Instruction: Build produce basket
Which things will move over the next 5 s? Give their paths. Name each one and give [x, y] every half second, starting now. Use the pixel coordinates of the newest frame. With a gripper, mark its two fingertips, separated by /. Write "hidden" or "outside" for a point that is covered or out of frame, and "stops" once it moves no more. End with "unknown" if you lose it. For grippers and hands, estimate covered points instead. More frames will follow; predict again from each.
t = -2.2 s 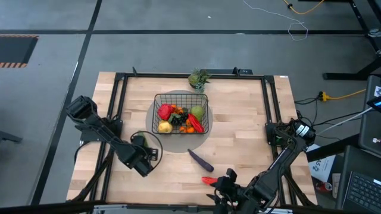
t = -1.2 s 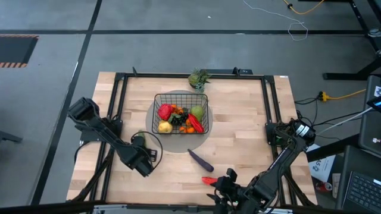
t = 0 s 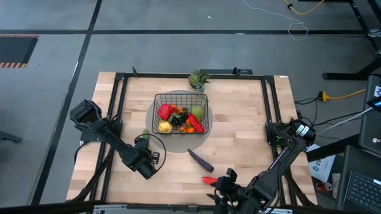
green cucumber: [145, 143] [146, 153] [161, 156] [175, 160] [189, 163] [186, 145] [182, 126] [180, 116] [178, 111] [179, 109] [179, 107]
robot's left gripper: [144, 154]/[147, 155] [145, 162]/[148, 163] [153, 177]/[156, 178] [168, 178]/[171, 181] [183, 174]/[185, 178] [183, 155]/[184, 159] [177, 137]/[179, 140] [176, 126]/[178, 129] [174, 120]/[177, 123] [170, 116]/[172, 119] [170, 115]/[173, 117]
robot's right gripper: [207, 195]/[211, 185] [208, 196]/[212, 187] [209, 196]/[213, 187] [209, 196]/[213, 187] [210, 196]/[213, 187] [210, 197]/[213, 187] [208, 193]/[212, 184] [204, 187]/[208, 179] [203, 187]/[208, 179] [203, 187]/[207, 179] [199, 183]/[204, 175]

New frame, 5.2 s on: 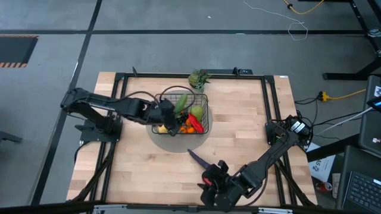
green cucumber: [180, 106] [182, 112] [184, 118] stops
robot's left gripper: [173, 117]/[175, 119] [173, 116]/[178, 120] [171, 115]/[179, 123] [171, 124]/[178, 132] [167, 141]/[173, 150] [158, 159]/[164, 169] [155, 164]/[159, 175] stops
robot's right gripper: [198, 184]/[202, 177] [195, 187]/[200, 179] [195, 187]/[199, 179] [195, 188]/[199, 180] [195, 188]/[199, 180] [195, 188]/[199, 180] [198, 189]/[202, 180] [207, 183]/[211, 174] [217, 191]/[220, 182] [217, 188]/[220, 179] [214, 197]/[216, 188]

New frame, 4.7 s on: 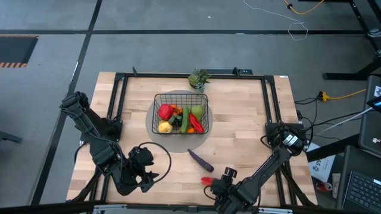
watermelon slice: [212, 183] [210, 184] [209, 183] [209, 183] [208, 183] [204, 179] [193, 165] [184, 146] [181, 122] [180, 110] [181, 109]
robot's right gripper: [216, 190]/[219, 182] [211, 195]/[213, 186] [211, 193]/[214, 185] [210, 191]/[214, 184] [212, 190]/[213, 188] [209, 186]/[210, 184] [198, 170]/[199, 168] [185, 150]/[186, 147] [187, 124]/[187, 122] [186, 112]/[187, 110] [185, 111]/[188, 105]

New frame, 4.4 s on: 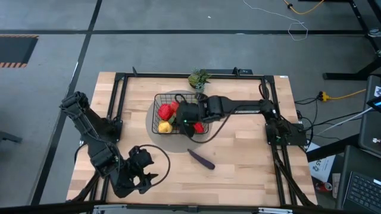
purple eggplant: [202, 160] [202, 160] [202, 160] [202, 160] [202, 160] [201, 161] [200, 165] [198, 168] [194, 154] [187, 129] [180, 103]
robot's right gripper: [186, 115]/[187, 112] [186, 111]/[187, 107] [188, 117]/[195, 107] [201, 150]/[206, 139] [198, 160]/[205, 149] [201, 171]/[207, 161] [199, 164]/[204, 154] [193, 173]/[196, 167] [194, 171]/[194, 169] [192, 132]/[193, 130] [177, 106]/[178, 104]

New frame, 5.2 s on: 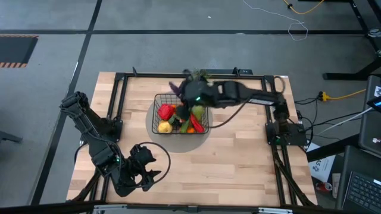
purple eggplant: [181, 95] [199, 100] [220, 102] [240, 97] [234, 94] [224, 92] [211, 90] [196, 88] [182, 92] [169, 102] [163, 111]
robot's left gripper: [157, 161]/[162, 172] [157, 160]/[161, 172] [157, 155]/[160, 167] [153, 137]/[156, 147] [157, 128]/[156, 139] [154, 138]/[149, 147] [153, 132]/[148, 142] stops
robot's right gripper: [177, 97]/[179, 95] [182, 95]/[183, 93] [215, 104]/[216, 101] [235, 98]/[236, 96] [233, 93]/[235, 91] [221, 90]/[223, 88] [209, 88]/[210, 85] [191, 91]/[193, 88] [182, 90]/[183, 88] [165, 111]/[165, 109] [160, 111]/[161, 108]

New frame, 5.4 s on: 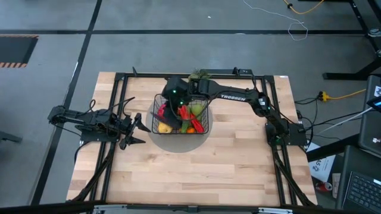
purple eggplant: [166, 121] [167, 130] stops
robot's right gripper: [163, 109]/[165, 105] [168, 112]/[169, 107] [185, 115]/[186, 110] [201, 116]/[202, 111] [212, 130]/[212, 124] [229, 140]/[229, 135] [231, 129]/[230, 124] [239, 125]/[239, 120] [242, 125]/[242, 120] [242, 126]/[241, 121] [239, 126]/[239, 121]

